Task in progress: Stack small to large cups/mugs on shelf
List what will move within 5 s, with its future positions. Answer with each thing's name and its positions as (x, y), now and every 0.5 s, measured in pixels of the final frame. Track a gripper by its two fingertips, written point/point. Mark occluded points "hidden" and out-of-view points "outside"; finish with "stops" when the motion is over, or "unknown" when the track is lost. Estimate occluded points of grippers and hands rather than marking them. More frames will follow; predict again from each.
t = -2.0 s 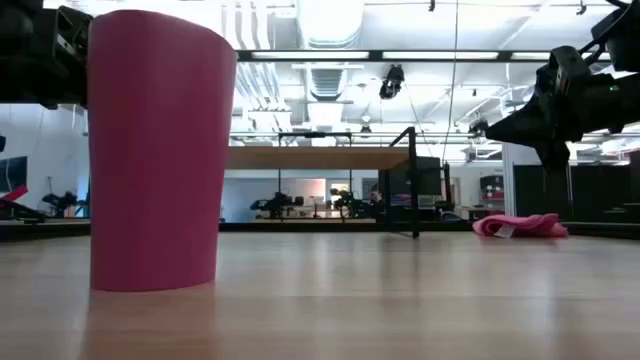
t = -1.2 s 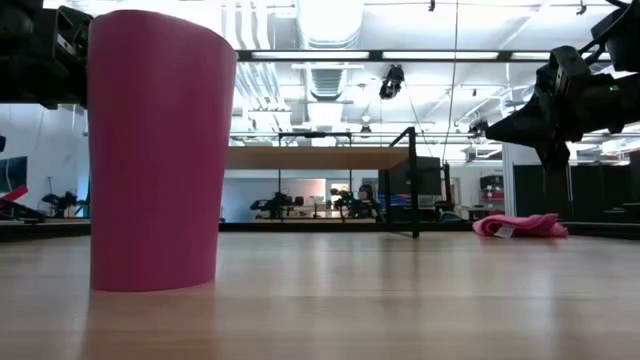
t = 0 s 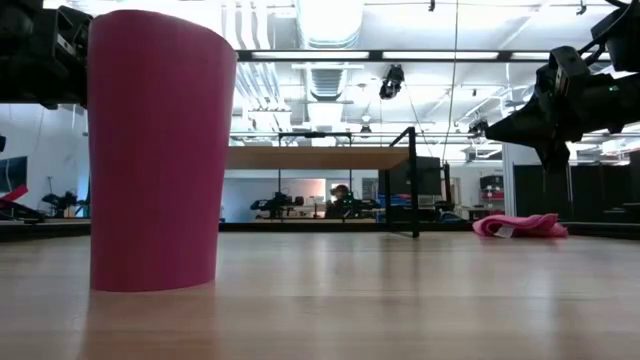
robot's left gripper: (165, 79)/(165, 79) (168, 92)/(168, 92) (171, 106)/(171, 106) (173, 67)/(173, 67) outside outside outside outside outside outside outside
robot's right gripper: (484, 135)/(484, 135) (481, 124)/(481, 124) (479, 105)/(479, 105) (479, 105)/(479, 105) (486, 39)/(486, 40) outside outside outside outside (473, 43)/(473, 45) (522, 53)/(520, 65)

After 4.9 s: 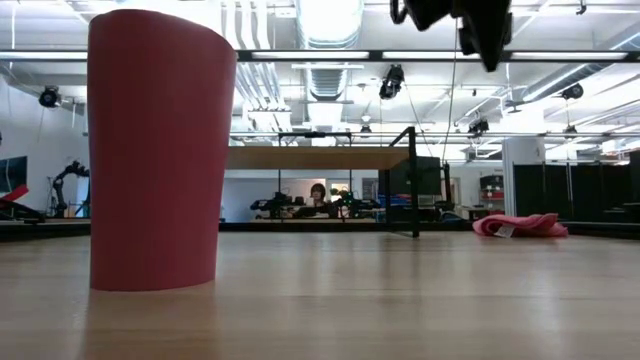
clear glass mug: hidden hidden hidden hidden hidden hidden hidden (466, 38) (376, 28) (315, 51) (313, 65)
robot's left gripper: outside outside outside outside outside outside outside outside outside (213, 5)/(213, 4) (246, 43)/(246, 43)
robot's right gripper: (495, 63)/(495, 71) outside outside outside outside outside outside (510, 21)/(510, 21) outside (293, 33)/(293, 33) (285, 58)/(285, 58)

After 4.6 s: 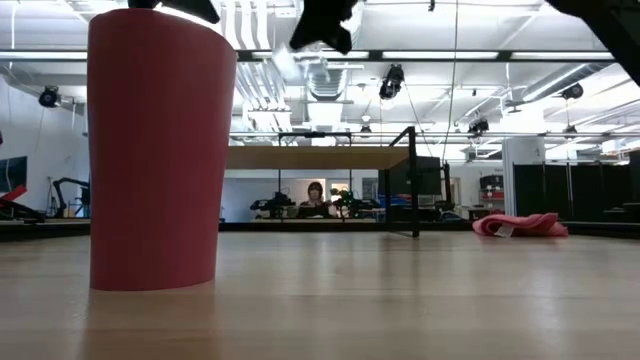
clear glass mug: (305, 58) (315, 66) (324, 74) (304, 34) (277, 6) (259, 0) hidden hidden hidden hidden hidden
robot's left gripper: (216, 9)/(217, 9) (254, 43)/(254, 43) (264, 37)/(264, 37) outside outside outside outside outside outside outside outside
robot's right gripper: (292, 46)/(292, 46) (286, 57)/(286, 57) (319, 65)/(319, 65) (337, 24)/(337, 24) outside outside outside outside outside outside outside

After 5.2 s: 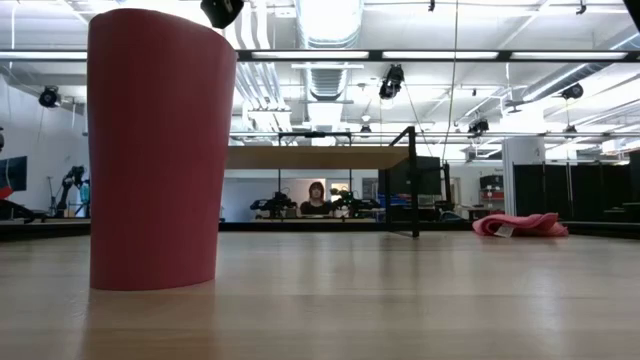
clear glass mug: hidden hidden (278, 42) (269, 58) (259, 75) (248, 93) (231, 115) (228, 120) (224, 119) stops
robot's left gripper: outside outside (265, 17)/(265, 16) (272, 26)/(273, 25) (246, 49)/(246, 49) (219, 69)/(220, 68) (205, 93)/(206, 93) (207, 117)/(208, 116) (201, 104)/(202, 104) stops

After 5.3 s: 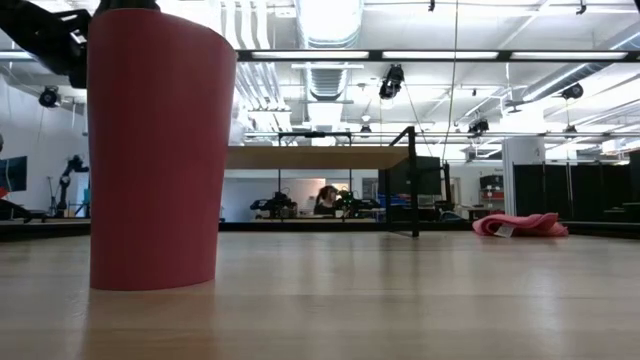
robot's left gripper: (199, 115)/(200, 115) (205, 115)/(211, 114) (204, 107)/(212, 105) (207, 94)/(214, 91) (210, 106)/(217, 104) (207, 94)/(214, 91) (204, 50)/(210, 46) (212, 19)/(215, 15) outside (180, 80)/(181, 73) (165, 123)/(169, 121)
robot's right gripper: outside outside outside outside outside outside outside outside outside (376, 4)/(374, 7) (393, 43)/(391, 45)

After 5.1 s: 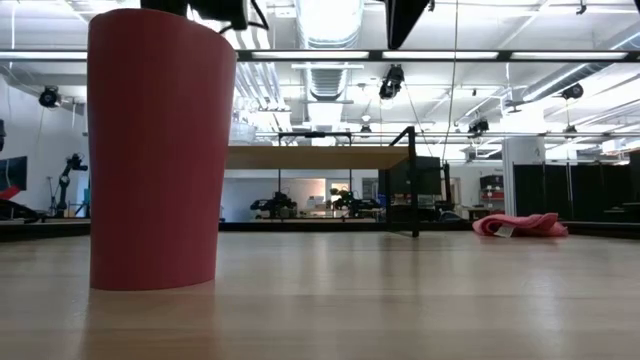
red mug: hidden hidden hidden hidden hidden (259, 72) (296, 84) (292, 112) (291, 116) stops
robot's left gripper: (165, 130)/(169, 128) (166, 155)/(171, 154) (166, 160)/(171, 159) (159, 172)/(161, 172) (181, 133)/(181, 133) (254, 30)/(254, 30) (296, 46)/(296, 46) (293, 80)/(293, 80) (290, 83)/(291, 82) (289, 85)/(291, 83) (281, 55)/(283, 52)
robot's right gripper: (396, 48)/(393, 50) (401, 59)/(399, 60) (401, 58)/(398, 59) (401, 58)/(398, 59) (404, 50)/(401, 52) outside outside outside outside (430, 6)/(429, 9) (426, 4)/(426, 8)

